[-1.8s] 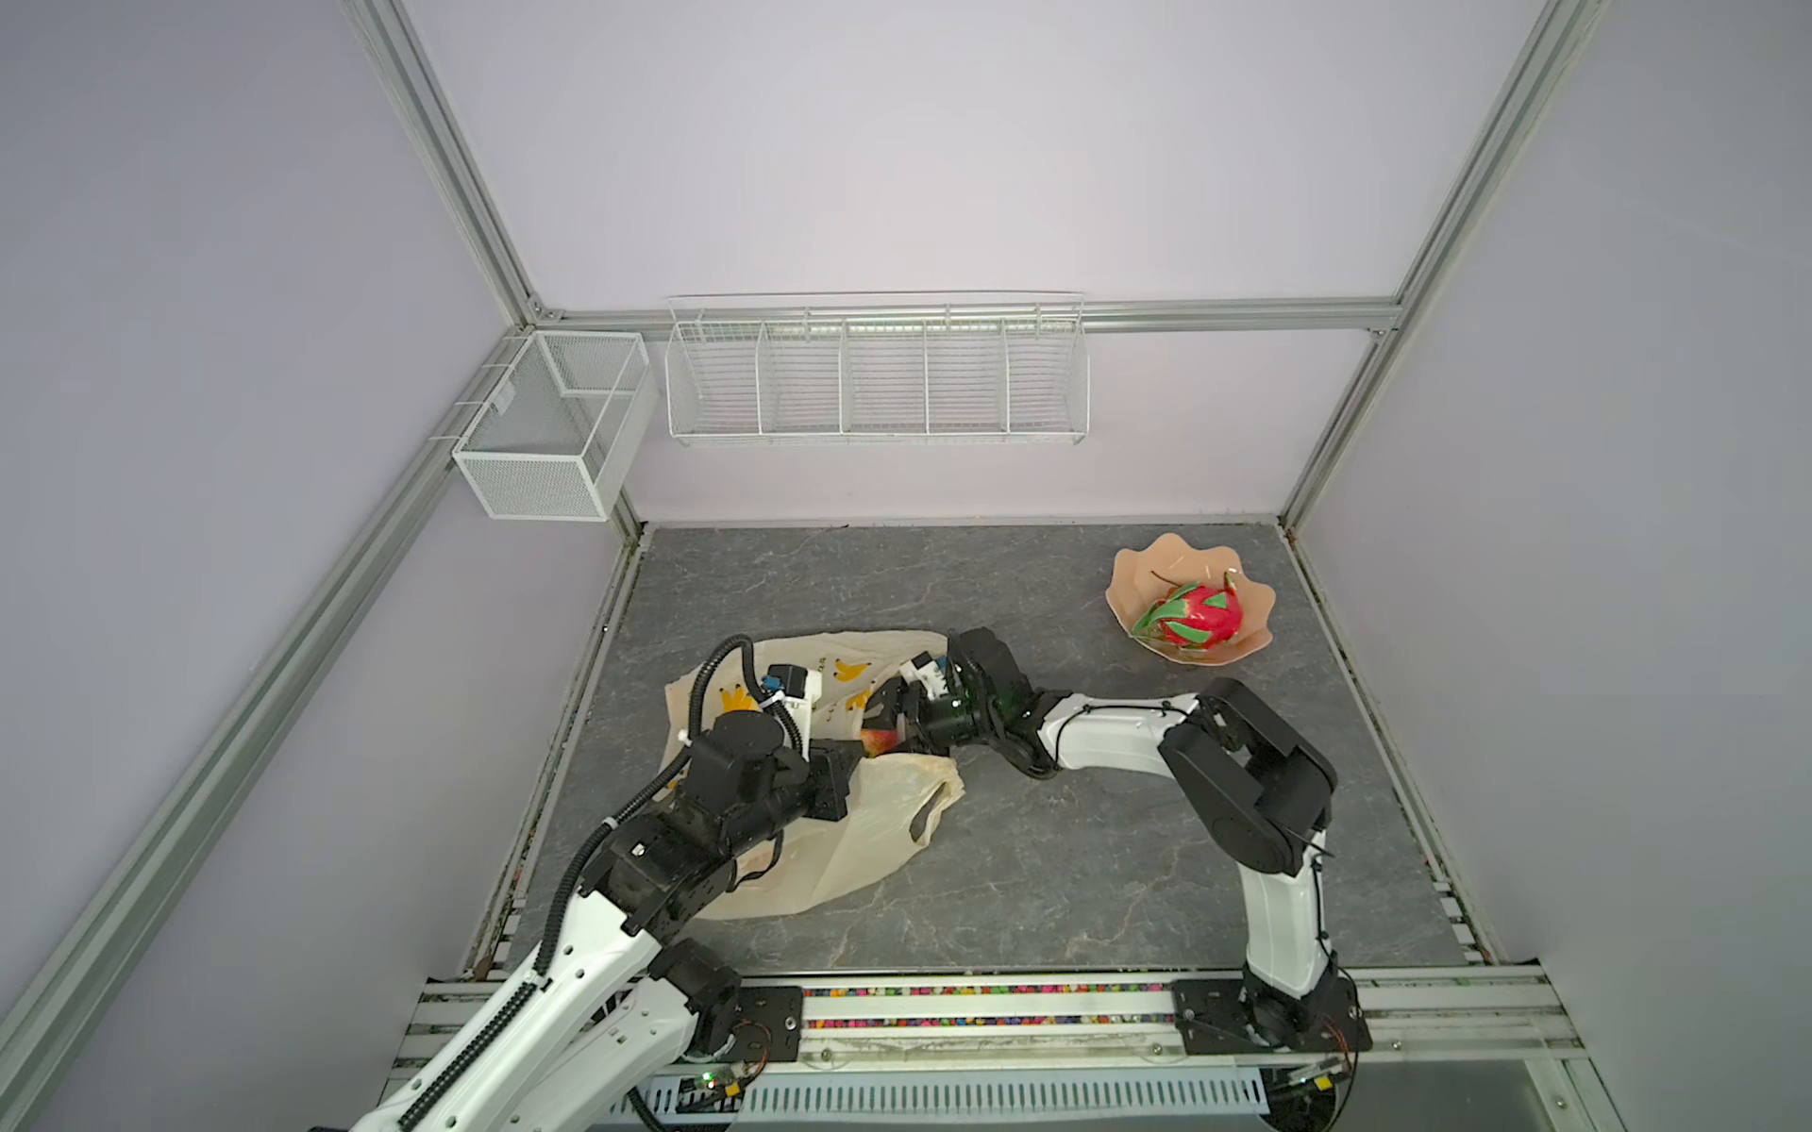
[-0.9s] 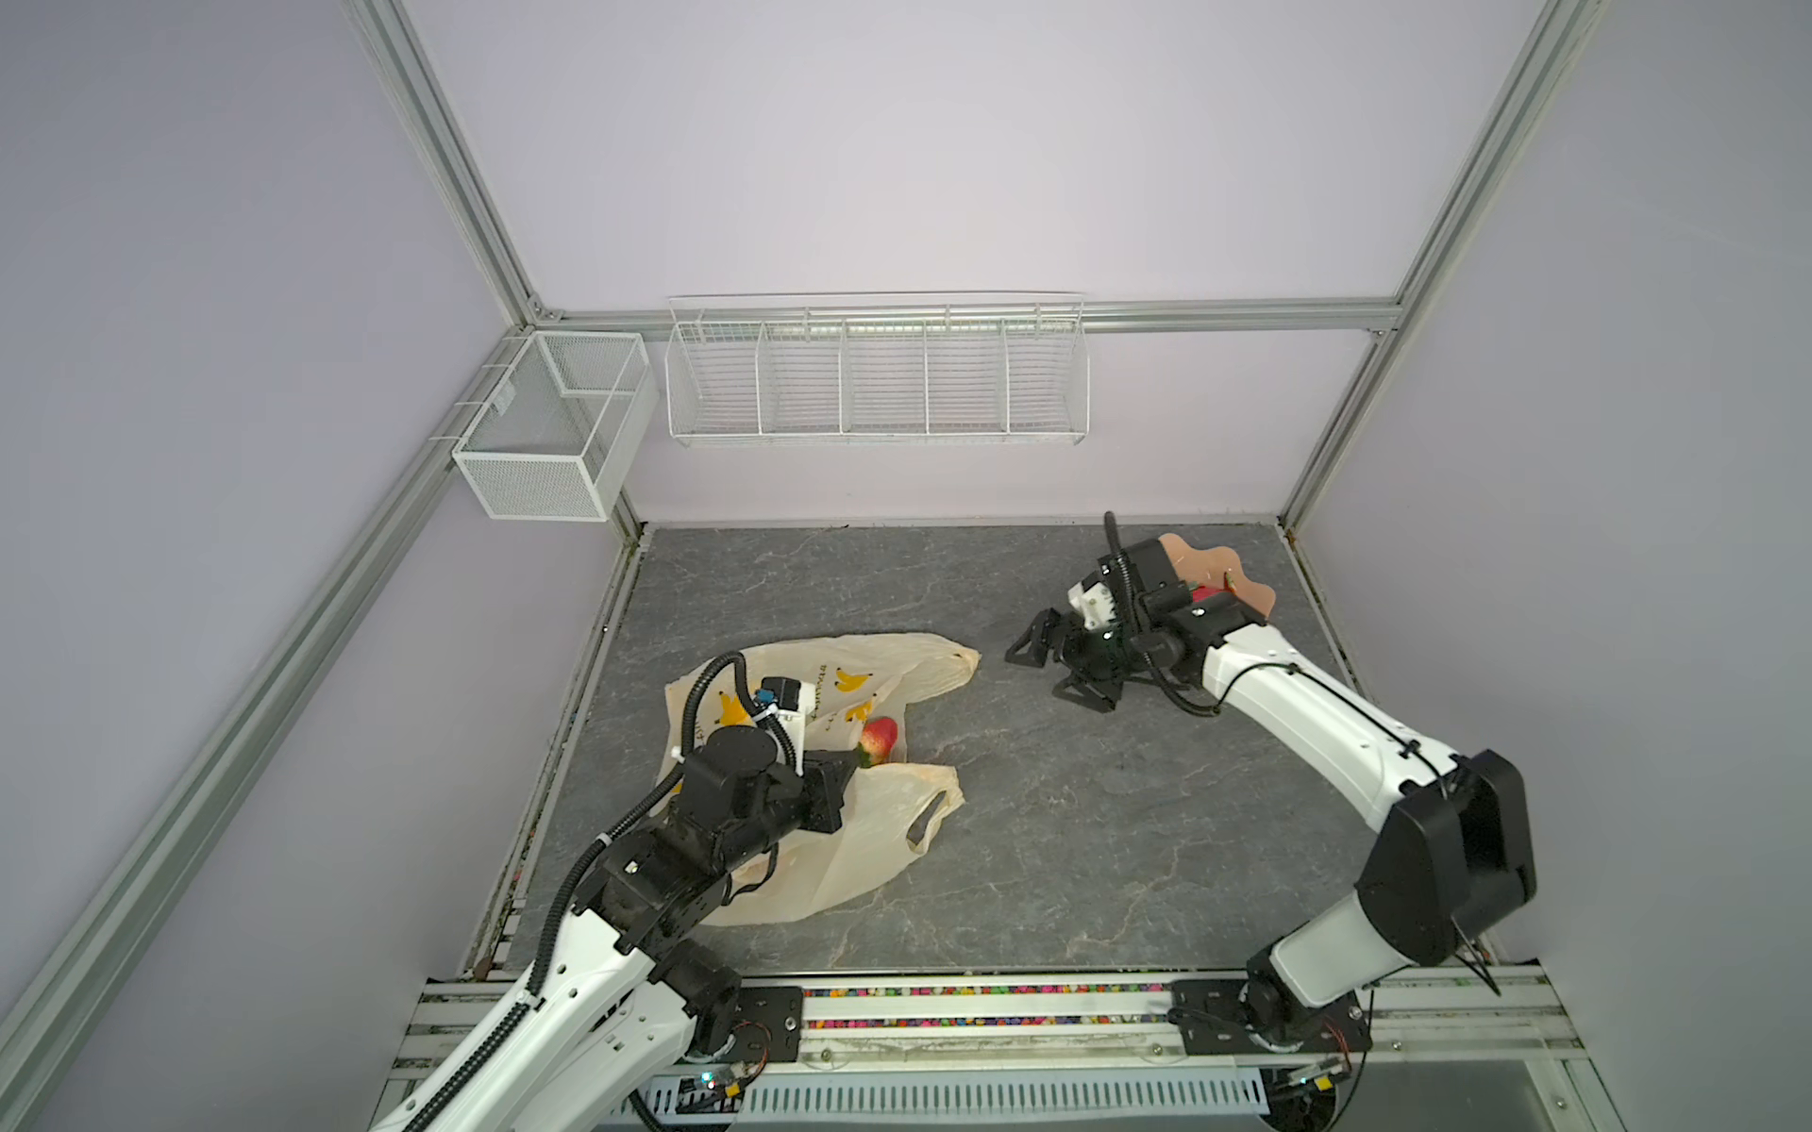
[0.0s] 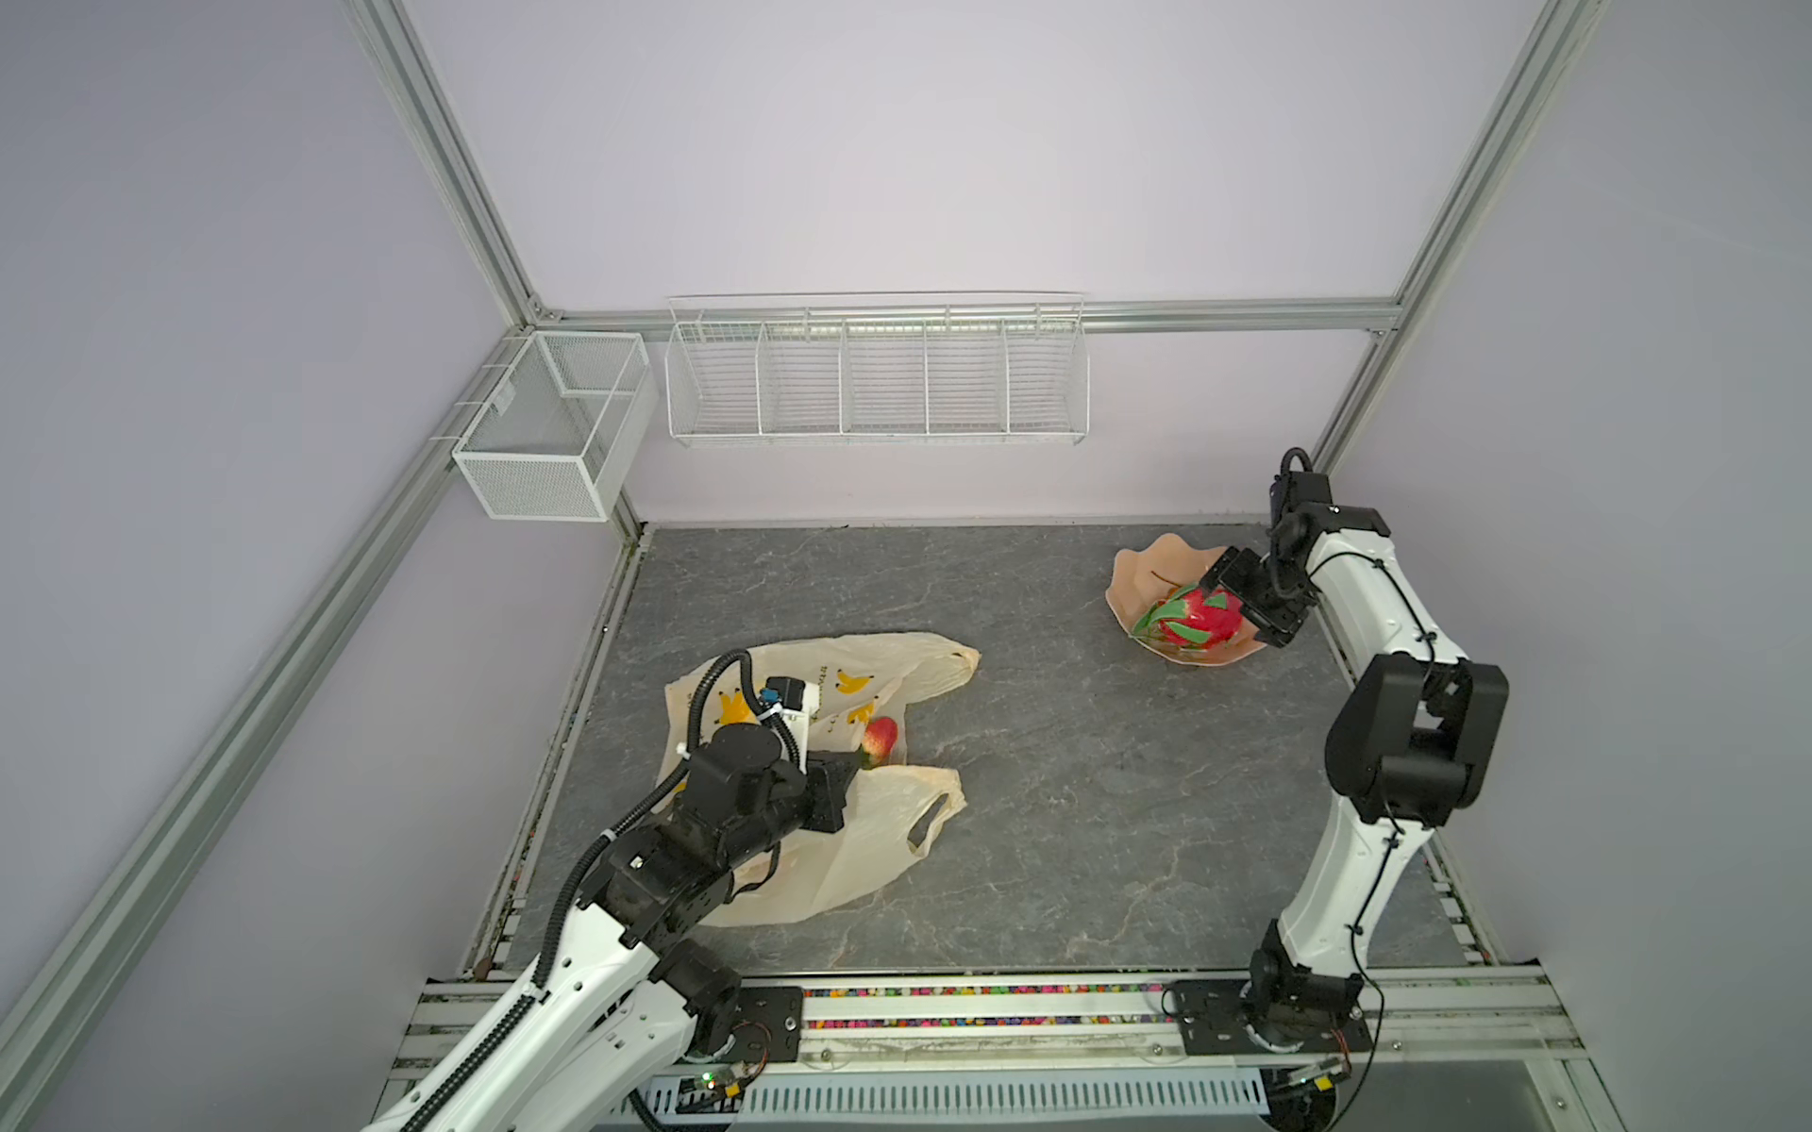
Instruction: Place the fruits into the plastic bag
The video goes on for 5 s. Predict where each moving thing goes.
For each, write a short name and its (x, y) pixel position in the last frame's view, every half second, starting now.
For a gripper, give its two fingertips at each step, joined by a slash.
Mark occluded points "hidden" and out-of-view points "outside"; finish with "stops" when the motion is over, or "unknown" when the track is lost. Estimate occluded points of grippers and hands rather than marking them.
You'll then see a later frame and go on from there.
red and green dragon fruit: (1198, 614) (1197, 613) (1192, 606) (1192, 607) (1192, 608) (1190, 608) (1189, 608) (1197, 613) (1217, 623) (1233, 629) (1233, 628)
pink scalloped bowl: (1189, 600) (1189, 600) (1189, 600) (1189, 600) (1189, 600) (1189, 600) (1189, 600) (1196, 604) (1213, 614) stops
robot's right gripper: (1205, 596)/(1254, 635) (1202, 591)/(1242, 636) (1198, 582)/(1231, 629) (1206, 567)/(1238, 616) (1193, 563)/(1221, 613) (1182, 580)/(1213, 627) (1181, 586)/(1211, 633) (1181, 588)/(1221, 632) (1195, 607)/(1249, 633) (1212, 613)/(1270, 630) (1213, 617)/(1273, 635)

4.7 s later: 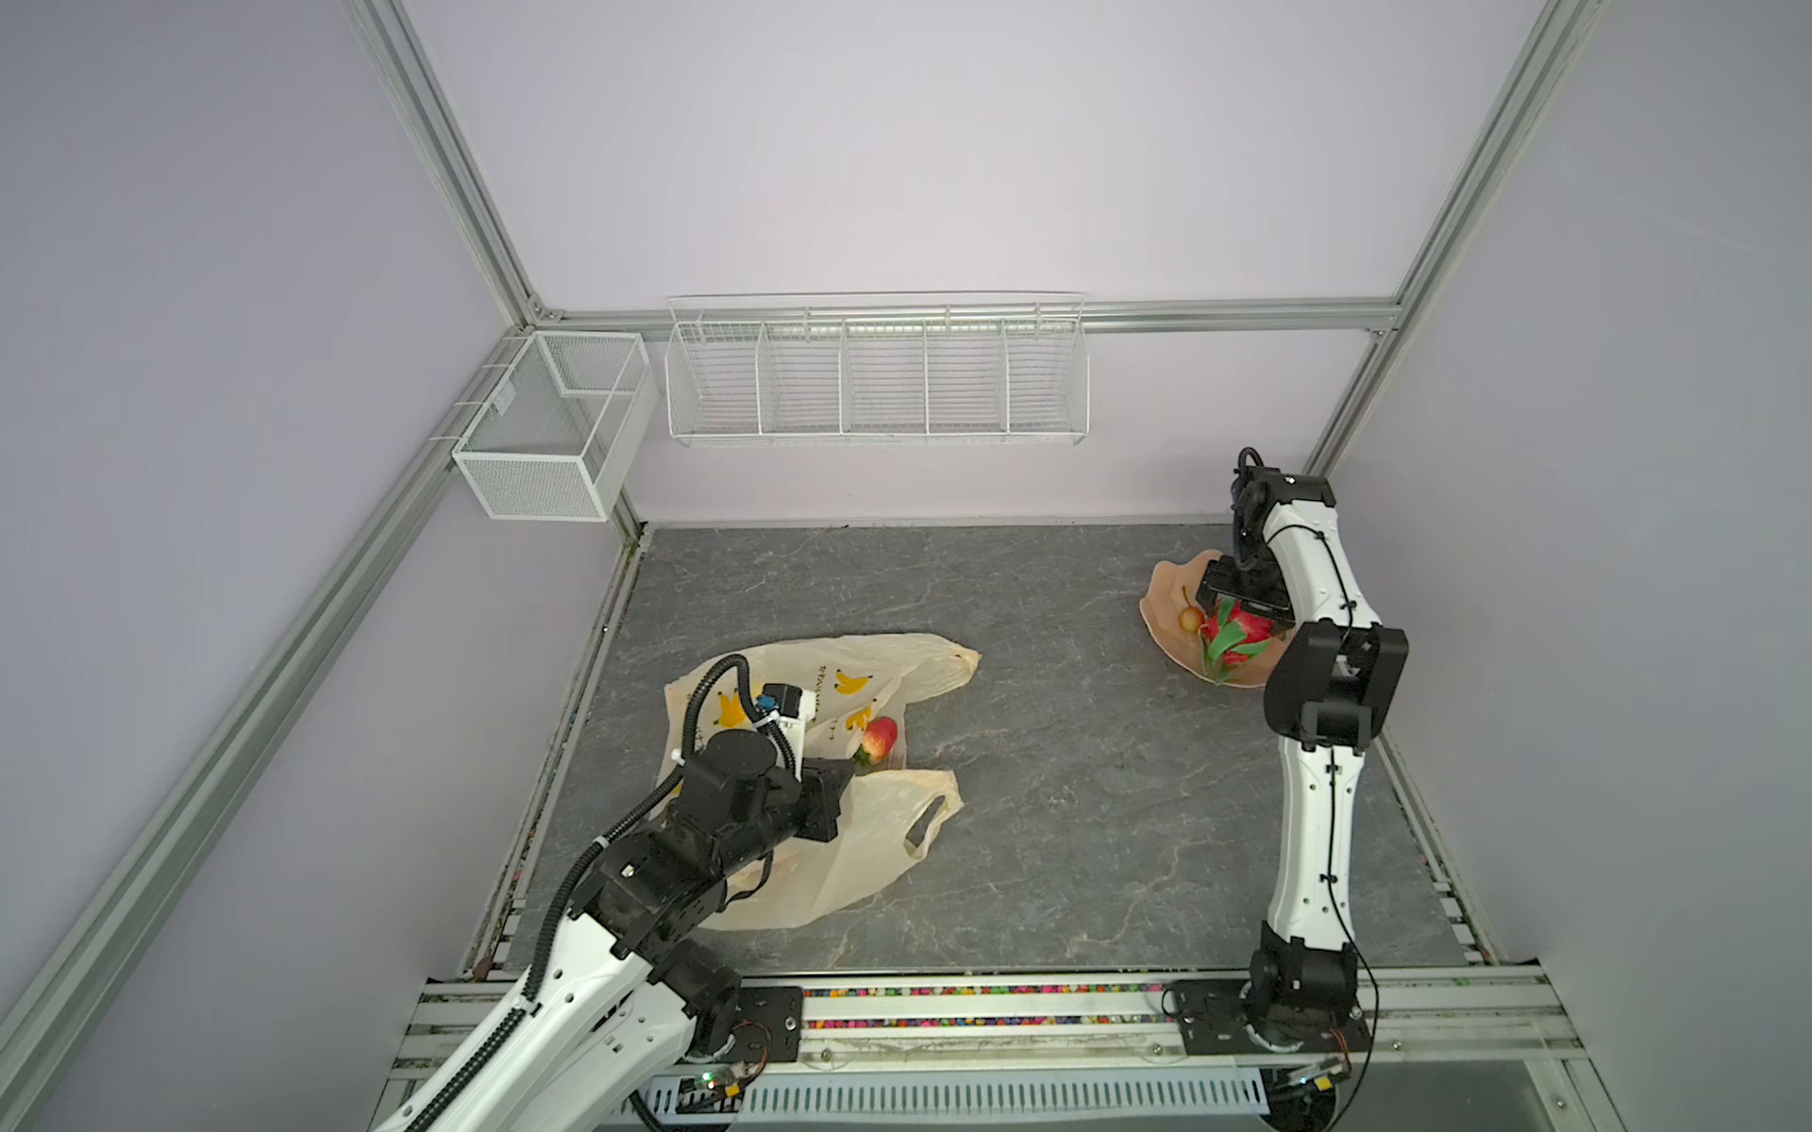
red and green dragon fruit: (1237, 631) (1230, 626) (1231, 598) (1156, 635) (1045, 683) (960, 724) (915, 743) (894, 739) (884, 728) (866, 717) (847, 710)
robot's right gripper: (1215, 616)/(1273, 633) (1207, 621)/(1263, 640) (1209, 583)/(1266, 604) (1185, 553)/(1232, 585) (1019, 680)/(1063, 699) (935, 731)/(976, 739) (904, 765)/(939, 773) (874, 772)/(905, 788) (855, 722)/(881, 742) (837, 693)/(859, 721) (787, 741)/(809, 771)

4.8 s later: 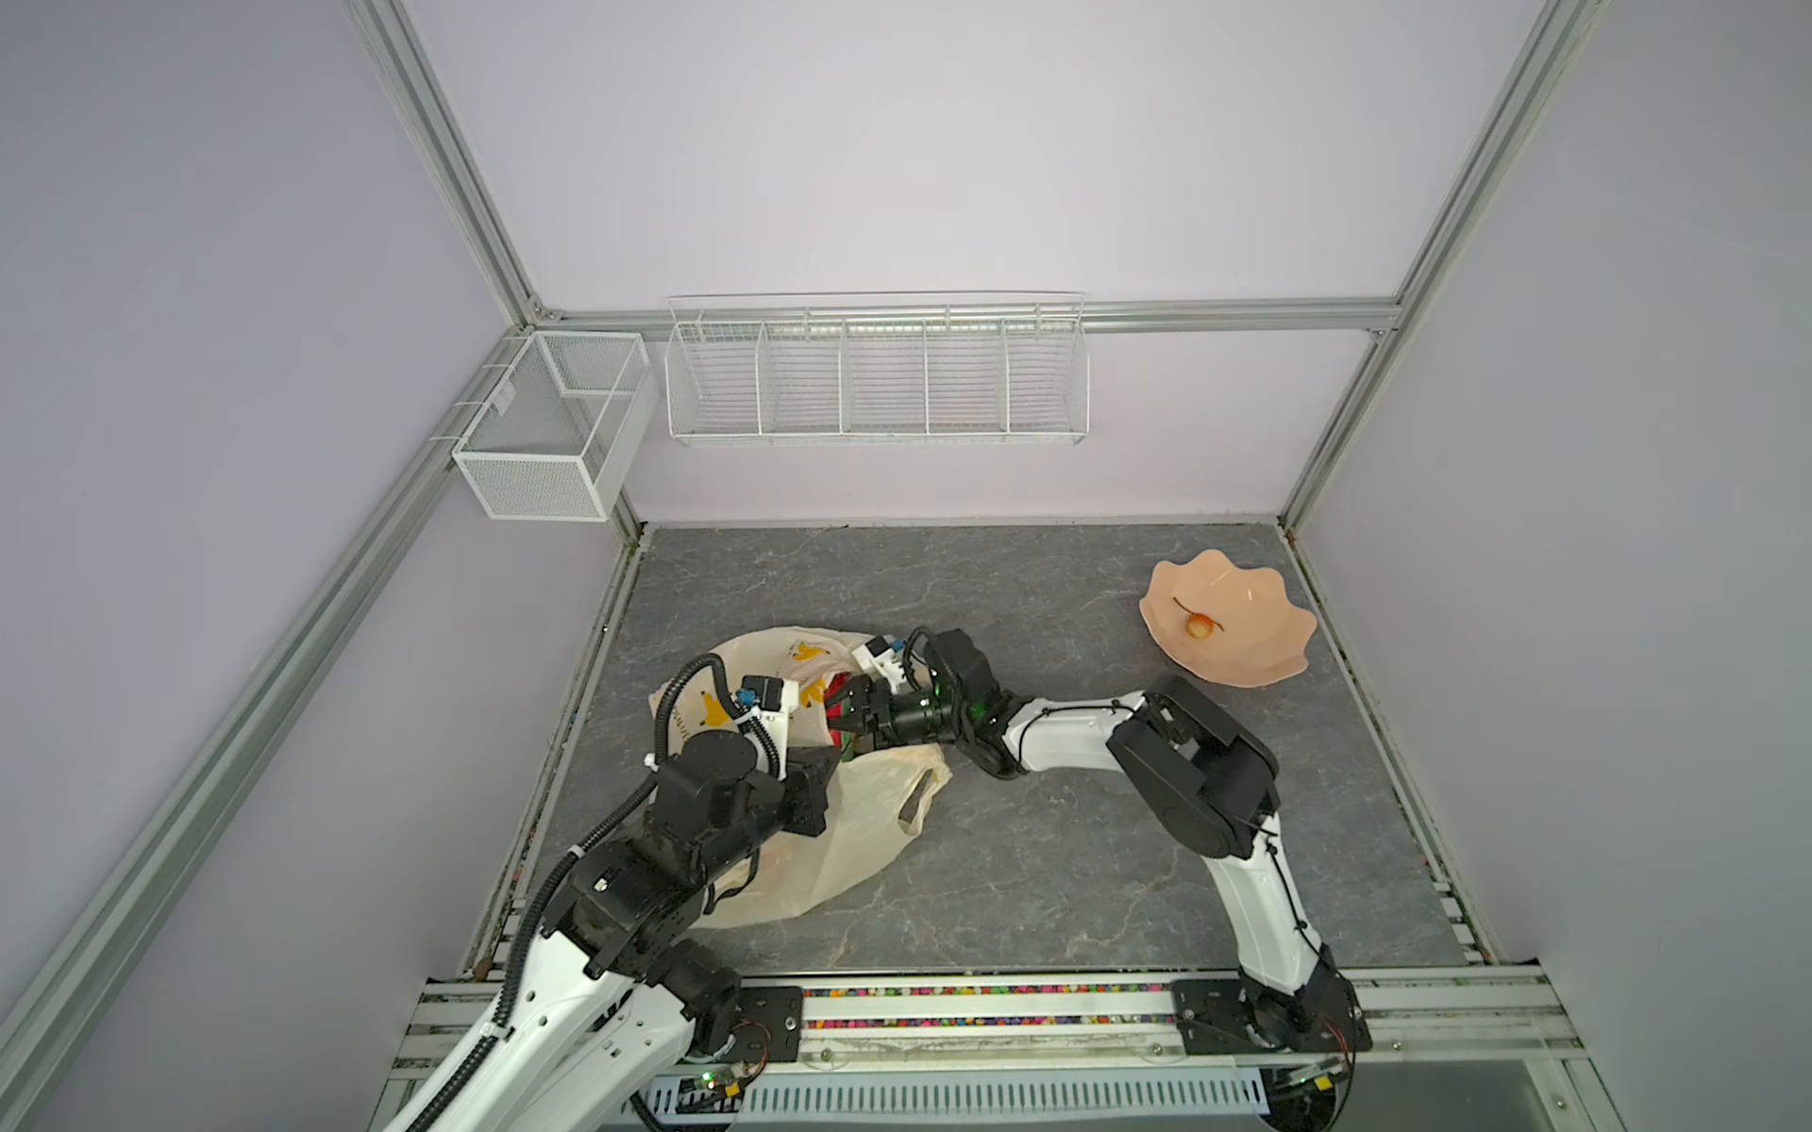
cream plastic bag with banana print: (784, 775) (767, 770) (761, 775) (764, 778) (764, 778) (764, 777) (764, 776) (767, 775) (754, 784) stops
red and green dragon fruit: (847, 710) hidden hidden hidden hidden hidden hidden (824, 758) (809, 761) stops
robot's left gripper: (836, 752)/(836, 752) (823, 736)/(823, 736) (804, 738)/(804, 738) (793, 756)/(793, 756) (782, 785)/(782, 785) (786, 794)/(786, 794) (798, 784)/(798, 784) (807, 767)/(807, 767) (762, 814)/(762, 814) (764, 799)/(764, 799) (821, 768)/(821, 768)
robot's right gripper: (806, 718)/(827, 747) (760, 758)/(793, 791) (771, 784)/(811, 816) (761, 783)/(812, 808) (758, 776)/(806, 807) (758, 777)/(806, 811) (765, 777)/(810, 815) (781, 753)/(821, 796) (793, 761)/(838, 803) (778, 754)/(822, 794) (762, 765)/(806, 803)

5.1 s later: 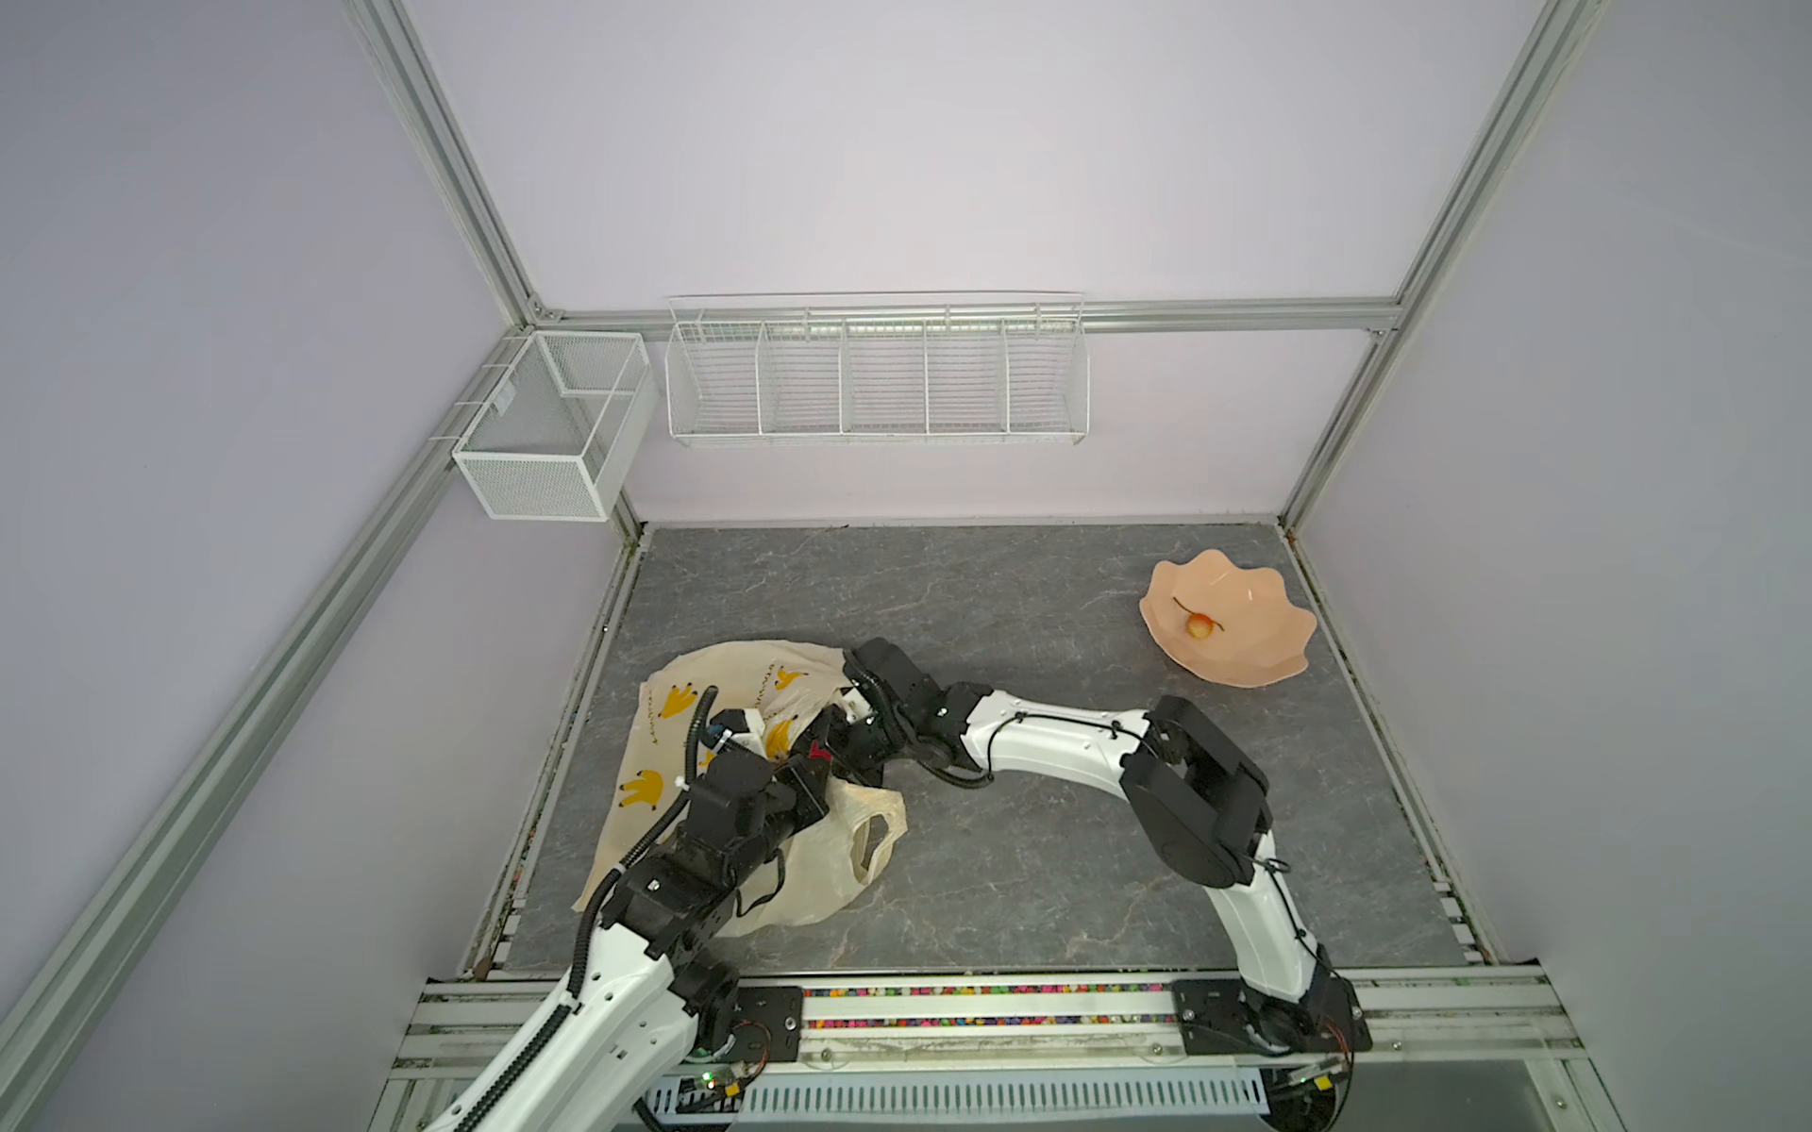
red and green dragon fruit: (804, 756) hidden hidden (764, 747) (764, 747) (762, 739) (763, 736) (764, 736) (764, 736) (764, 736) hidden
robot's left gripper: (822, 766)/(822, 766) (799, 785)/(799, 785) (785, 780)/(785, 780) (765, 766)/(765, 766) (767, 769)/(767, 769) (784, 760)/(784, 760) stops
robot's right gripper: (764, 762)/(809, 801) (772, 762)/(815, 804) (772, 760)/(818, 798) (849, 752)/(904, 777) (1023, 660)/(1080, 689) (1194, 611)/(1259, 633) (1177, 618)/(1241, 631) (1177, 616)/(1233, 626) (1180, 623)/(1220, 629) stops

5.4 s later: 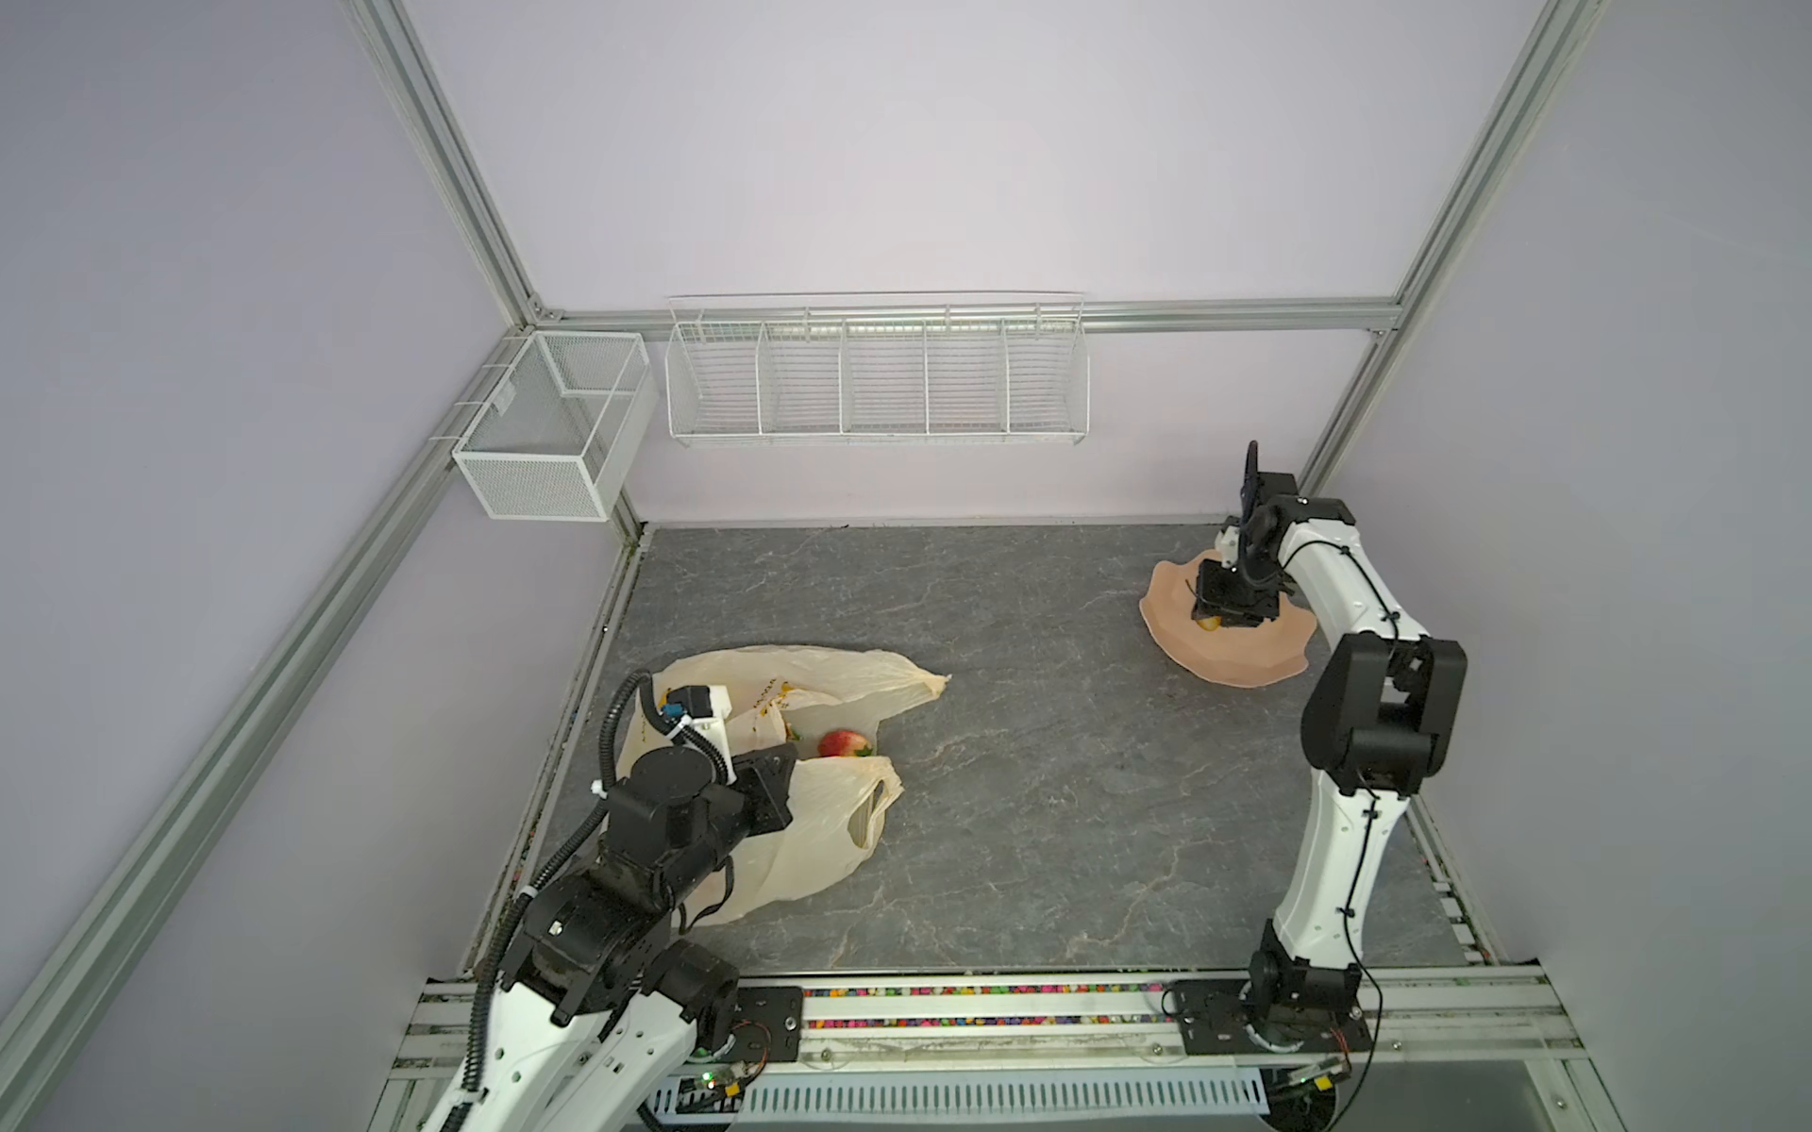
small orange fruit with stem: (1209, 620) (1052, 680) (897, 758) (855, 764) hidden hidden hidden hidden hidden hidden hidden
robot's left gripper: (792, 749)/(792, 749) (798, 747)/(798, 747) (800, 747)/(800, 747) (798, 754)/(798, 754) (782, 767)/(782, 767) (772, 769)/(772, 769) (771, 769)/(771, 768) (769, 768)/(769, 768) (744, 713)/(792, 705) (872, 738)/(927, 772) (907, 804)/(950, 858)
robot's right gripper: (1194, 617)/(1218, 622) (1016, 685)/(1036, 690) (883, 756)/(902, 759) (782, 783)/(800, 790) (766, 784)/(808, 804) (857, 736)/(906, 744) (930, 710)/(979, 693) (917, 718)/(956, 679) (923, 702)/(928, 697) stops

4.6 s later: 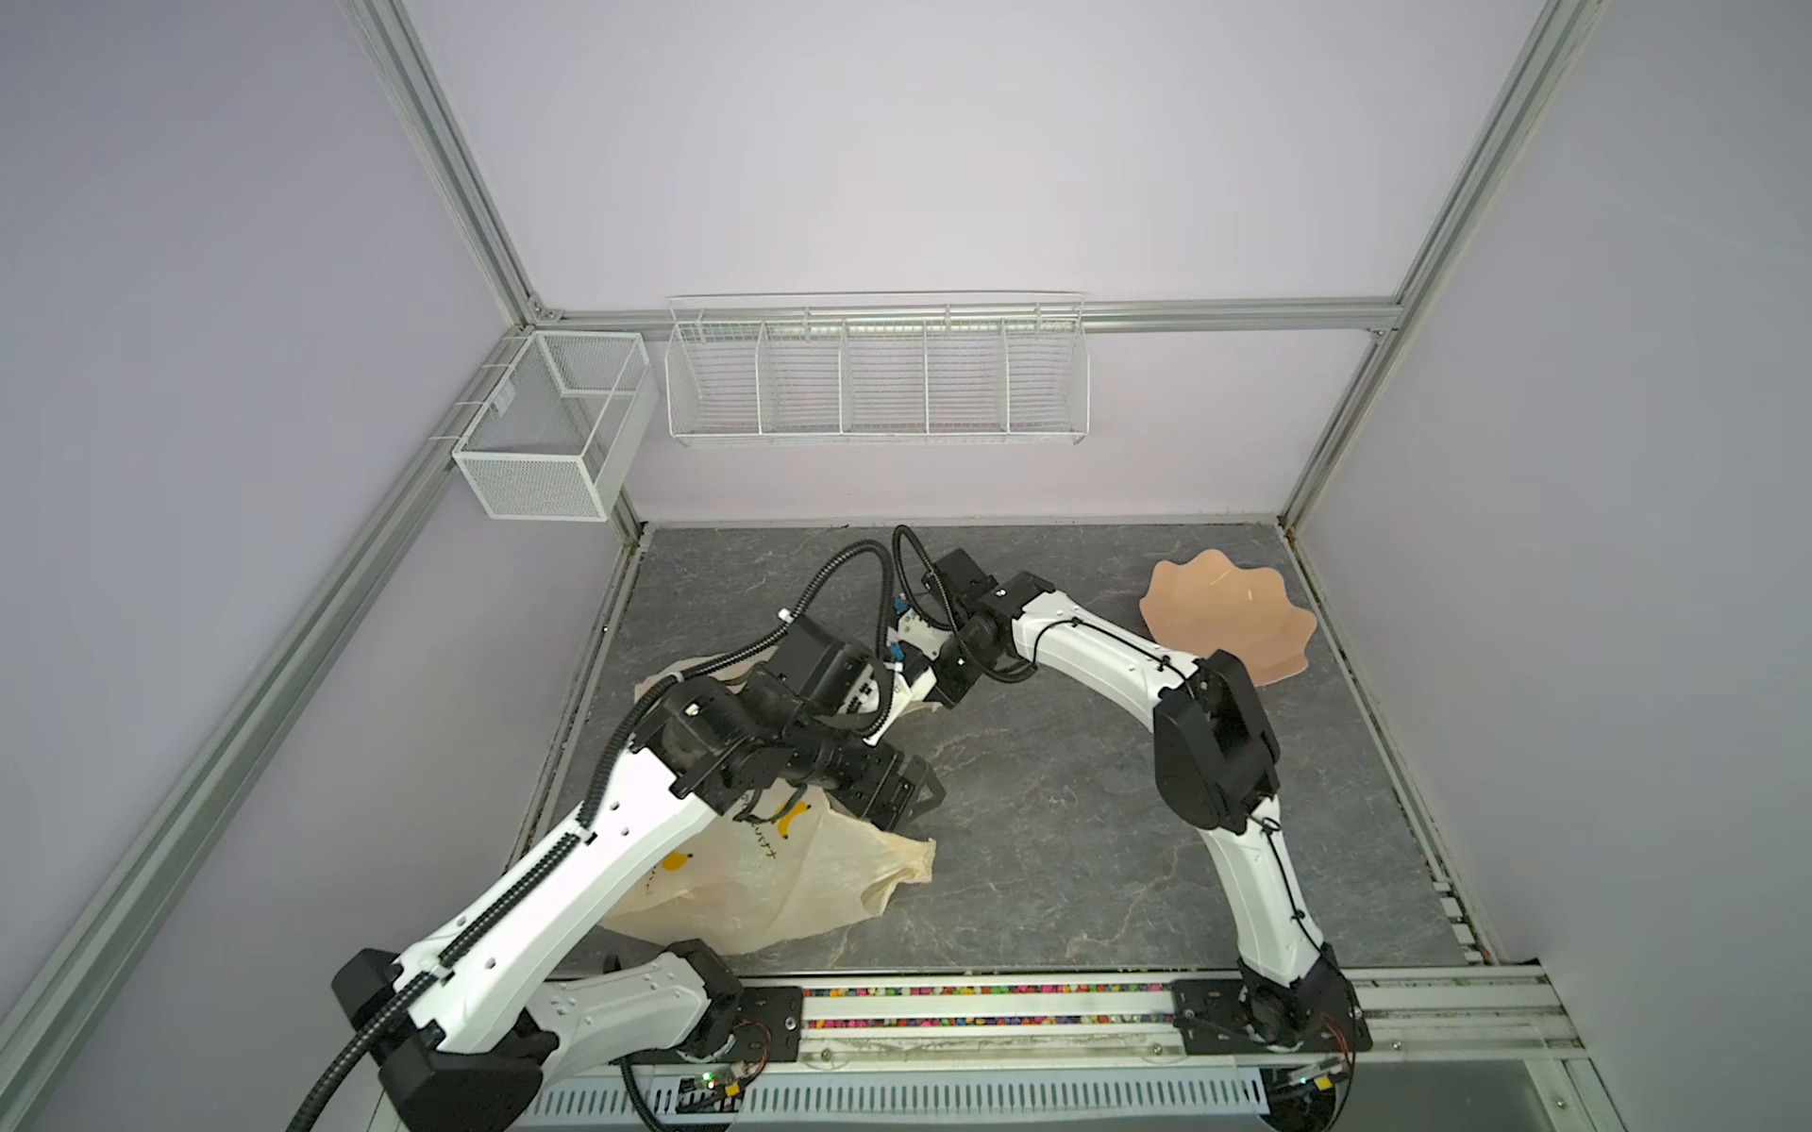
cream plastic bag with banana print: (764, 801) (764, 801) (768, 803) (774, 805) (783, 800) (801, 782) (809, 772) (807, 770) (811, 774) (841, 757) (918, 693)
robot's left gripper: (885, 756)/(937, 796) (908, 811)/(949, 867) (913, 830)/(943, 878) (922, 846)/(943, 882) (924, 838)/(952, 890) (947, 794)/(976, 848) (952, 801)/(978, 855) (968, 828)/(987, 884) (968, 877)/(968, 877) (988, 789)/(988, 789) (907, 628)/(907, 628)
robot's right gripper: (920, 698)/(925, 692) (920, 696)/(925, 691) (927, 694)/(932, 689) (937, 689)/(942, 685) (952, 670)/(956, 666) (956, 622)/(958, 621) (946, 607)/(948, 605) (947, 610)/(949, 609) (948, 612)/(950, 611) (994, 628)/(997, 627) (1128, 562)/(1131, 563)

